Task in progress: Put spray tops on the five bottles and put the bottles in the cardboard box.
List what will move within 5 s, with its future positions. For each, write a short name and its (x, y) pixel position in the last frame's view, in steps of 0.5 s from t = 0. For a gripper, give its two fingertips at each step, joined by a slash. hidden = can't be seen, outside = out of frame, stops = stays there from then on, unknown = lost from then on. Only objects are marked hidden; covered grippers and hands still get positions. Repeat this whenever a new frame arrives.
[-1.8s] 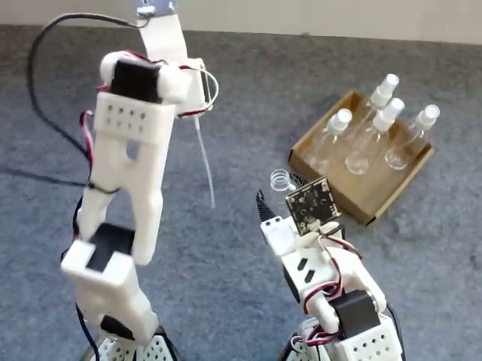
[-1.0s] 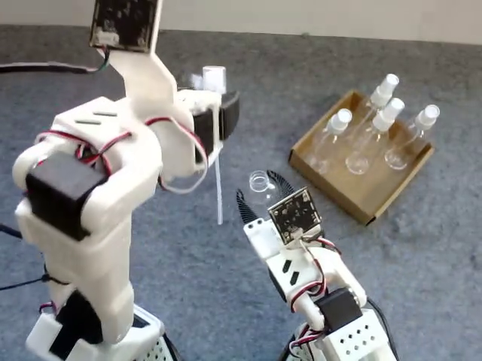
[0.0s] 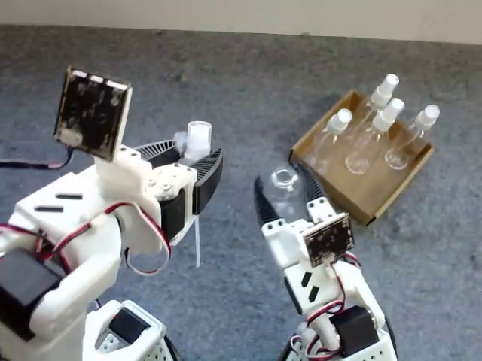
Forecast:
white spray top with tube: (197, 167) (208, 127) (228, 115) (244, 126) (242, 123) (250, 139) (256, 156) (263, 174) (267, 181) (268, 185) (265, 186)
clear plastic bottle: (287, 198) (278, 202) (273, 204) stops
left gripper: (179, 140)/(221, 149) (181, 109)/(229, 110) (197, 100)/(248, 99) (215, 109)/(265, 112) (212, 108)/(261, 111) (225, 122)/(272, 131) (238, 135)/(289, 153) (251, 148)/(305, 175) (257, 158)/(313, 189) (256, 162)/(312, 196) (209, 147)/(243, 167)
right gripper: (258, 176)/(294, 161) (250, 183)/(282, 166) (245, 188)/(275, 168) (245, 188)/(275, 168) (245, 188)/(275, 168) (245, 188)/(275, 169) (244, 190)/(274, 171) stops

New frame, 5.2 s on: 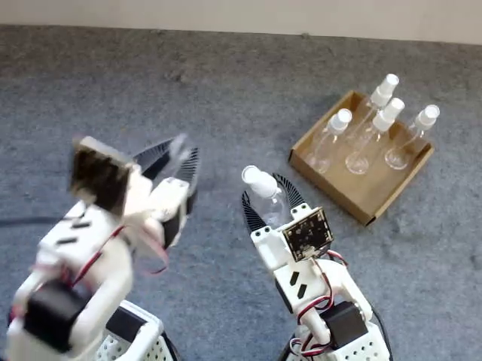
white spray top with tube: (264, 186) (269, 183) (282, 179) (331, 165) (359, 164) (398, 155) (431, 155) (434, 167) (429, 151) (424, 141) (419, 143)
clear plastic bottle: (273, 208) (276, 205) (288, 201) (332, 189) (357, 188) (391, 179) (421, 179) (418, 188) (413, 174) (408, 164) (404, 165)
left gripper: (179, 137)/(197, 147) (129, 159)/(146, 164) (97, 182)/(112, 182) (136, 210)/(148, 210) (145, 224)/(156, 223) (149, 250)/(160, 250) (149, 256)/(160, 256) stops
right gripper: (244, 191)/(273, 173) (249, 189)/(278, 171) (262, 184)/(293, 169) (310, 168)/(347, 162) (338, 164)/(379, 167) (375, 154)/(419, 160) (409, 152)/(450, 162) (407, 159)/(447, 174) (402, 150)/(439, 165) (398, 140)/(434, 153) (395, 141)/(429, 153)

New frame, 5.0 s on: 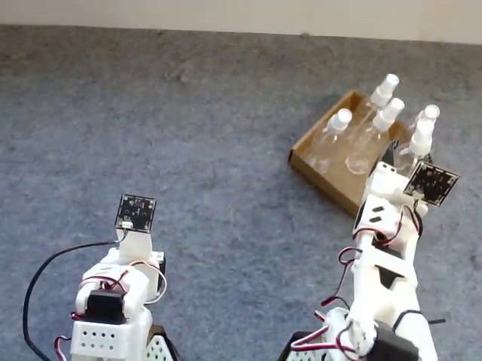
white spray top with tube: (419, 143) (409, 147) (401, 148) (396, 149) (397, 148) (396, 155) (394, 163) (397, 168) (399, 169) (396, 166) (393, 166)
clear plastic bottle: (404, 165) (395, 169) (389, 171) (386, 172) (386, 172) (385, 178) (382, 184) (382, 188) (383, 189) (380, 188) (378, 187)
right gripper: (395, 141)/(429, 153) (386, 145)/(420, 159) (380, 148)/(412, 157) (377, 150)/(407, 156) (377, 150)/(408, 156) (376, 154)/(410, 164) (374, 159)/(410, 168) (374, 162)/(416, 175) (374, 163)/(419, 178) (369, 164)/(416, 176) (368, 165)/(416, 175)

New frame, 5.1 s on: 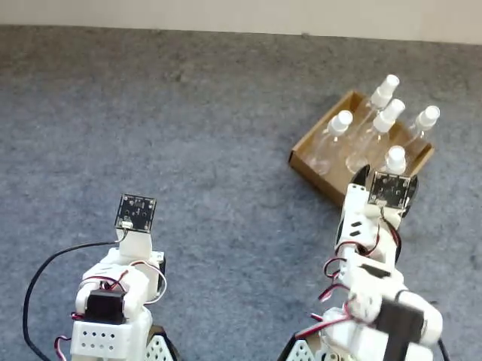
right gripper: (368, 165)/(416, 175) (372, 163)/(423, 174) (376, 163)/(427, 175) (369, 175)/(412, 186) (338, 195)/(372, 196) (333, 209)/(360, 208) (326, 217)/(351, 218) (313, 249)/(328, 249) (310, 249)/(325, 249) (307, 249)/(322, 249) (306, 249)/(316, 250)

